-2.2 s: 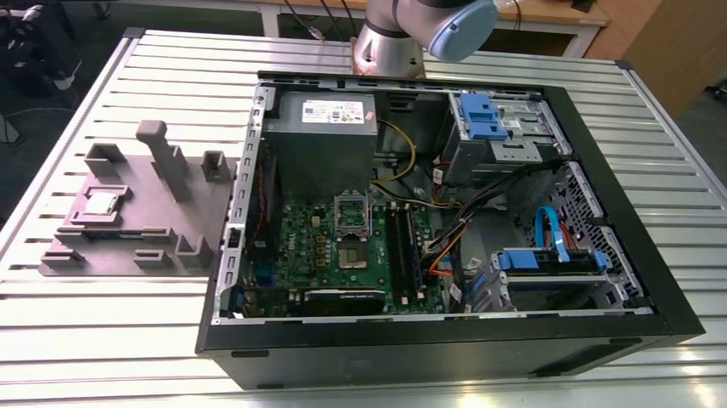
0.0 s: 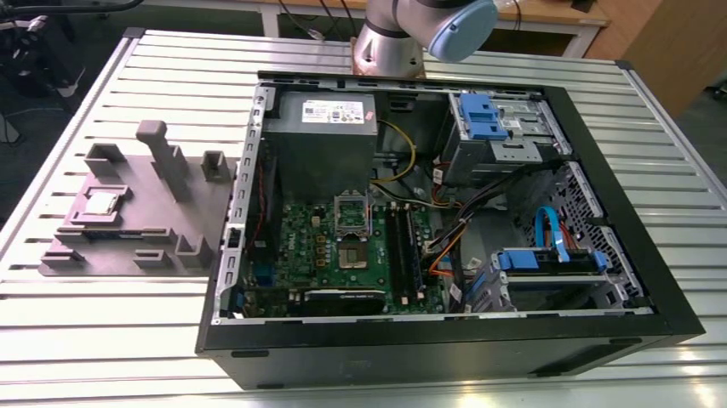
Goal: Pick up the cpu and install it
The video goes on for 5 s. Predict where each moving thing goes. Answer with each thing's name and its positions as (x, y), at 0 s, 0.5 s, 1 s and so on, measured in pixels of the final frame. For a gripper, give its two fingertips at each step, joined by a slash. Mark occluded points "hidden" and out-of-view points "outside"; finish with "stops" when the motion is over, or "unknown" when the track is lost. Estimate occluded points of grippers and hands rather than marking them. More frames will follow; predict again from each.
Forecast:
gripper: (74, 117)/(1, 115) (74, 118)/(0, 116) (75, 120)/(1, 118) (76, 122)/(3, 121) (78, 124)/(5, 123) (80, 127)/(8, 125) (80, 128)/(9, 127) stops

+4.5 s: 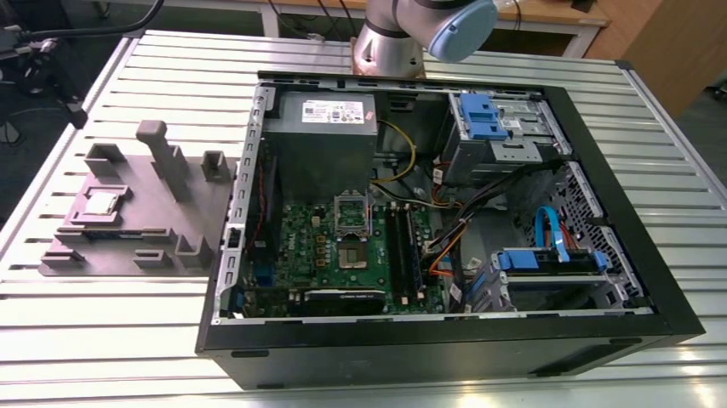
gripper: (82, 130)/(11, 129) (83, 131)/(12, 130) (84, 132)/(13, 131) (84, 133)/(14, 132) (87, 136)/(17, 135) (87, 137)/(18, 136) (89, 139)/(20, 138) (89, 140)/(21, 139) (90, 141)/(21, 140) (90, 145)/(22, 144) (92, 147)/(24, 147)

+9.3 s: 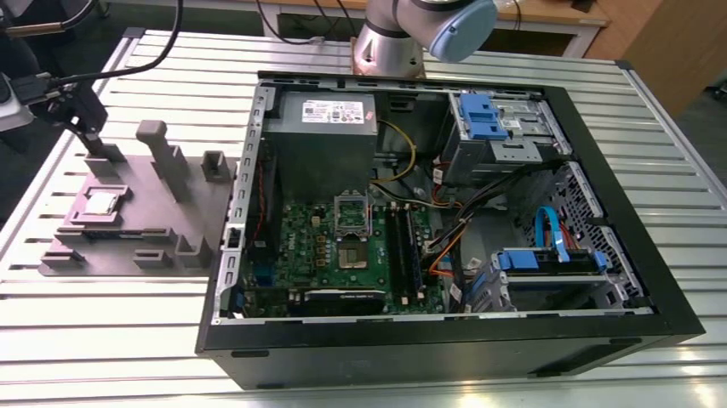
gripper: (98, 156)/(32, 156) (99, 157)/(33, 157) (99, 158)/(34, 158) (99, 159)/(34, 159) (100, 159)/(34, 159) (100, 159)/(35, 159) (102, 162)/(37, 162) (104, 168)/(40, 168) (107, 172)/(45, 172) (108, 178)/(54, 178) (110, 183)/(61, 183)

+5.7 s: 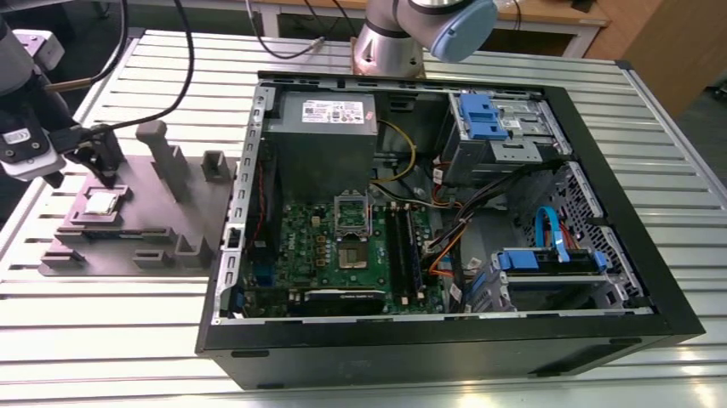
gripper: (114, 189)/(66, 189) (115, 190)/(68, 190) (115, 191)/(68, 191) (117, 194)/(70, 194) (119, 197)/(73, 197) (121, 199)/(75, 199) (122, 200)/(77, 200) (123, 202)/(78, 202) stops

